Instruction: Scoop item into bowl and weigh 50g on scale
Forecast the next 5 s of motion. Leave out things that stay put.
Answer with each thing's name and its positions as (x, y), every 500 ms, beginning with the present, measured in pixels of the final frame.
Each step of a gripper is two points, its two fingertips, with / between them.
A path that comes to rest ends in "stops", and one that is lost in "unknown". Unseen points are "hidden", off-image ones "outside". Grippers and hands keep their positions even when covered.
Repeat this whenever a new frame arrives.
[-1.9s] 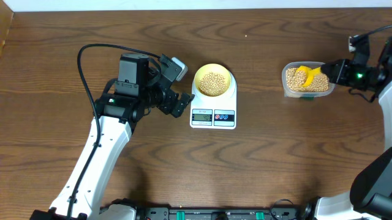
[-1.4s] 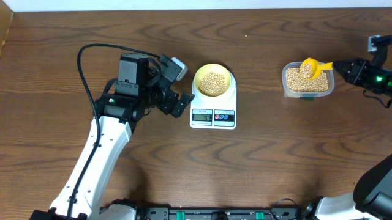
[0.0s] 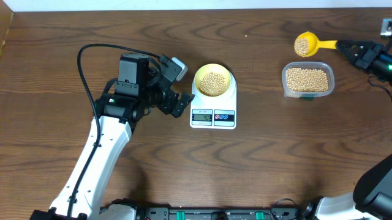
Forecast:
yellow measuring scoop: (311, 45) (284, 46) (259, 50) (235, 54) (230, 56) stops
robot's right gripper: (336, 42)/(336, 42) (307, 41)/(307, 41) (277, 43)/(277, 43) (255, 46)/(255, 46) (248, 48)/(248, 48) (244, 49)/(244, 49) stops

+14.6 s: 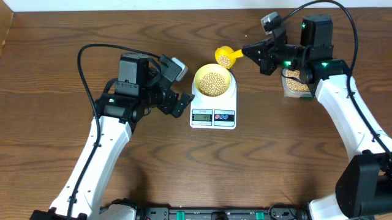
yellow measuring scoop: (228, 56) (228, 57) (228, 57) (228, 51) (241, 39) (273, 28) (298, 29) (314, 40) (321, 49) (330, 54) (331, 60)
robot's right gripper: (244, 50)/(244, 50) (244, 50)/(244, 50) (243, 51)/(243, 51) (244, 51)/(244, 51) (256, 32)/(256, 32) (296, 25)/(296, 25) (324, 25)/(324, 25) (342, 40)/(342, 40) (346, 49)/(346, 49) (353, 52)/(353, 52) (344, 55)/(344, 55)

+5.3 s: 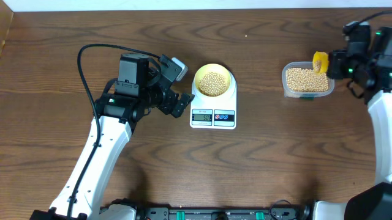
yellow measuring scoop: (322, 62) hidden hidden (318, 79) (318, 82) stops
robot's right gripper: (331, 56)/(331, 56) (329, 58)/(329, 58) (331, 58)/(331, 58) (325, 66)/(325, 66) (316, 67)/(325, 71) (306, 65)/(334, 78) (304, 80)/(338, 80) (311, 90)/(344, 81) (314, 88)/(348, 78) (320, 78)/(357, 68) (318, 74)/(357, 63)

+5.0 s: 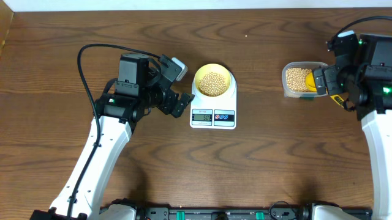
robot's right gripper: (318, 74)/(357, 63) (318, 66)/(356, 65) stops

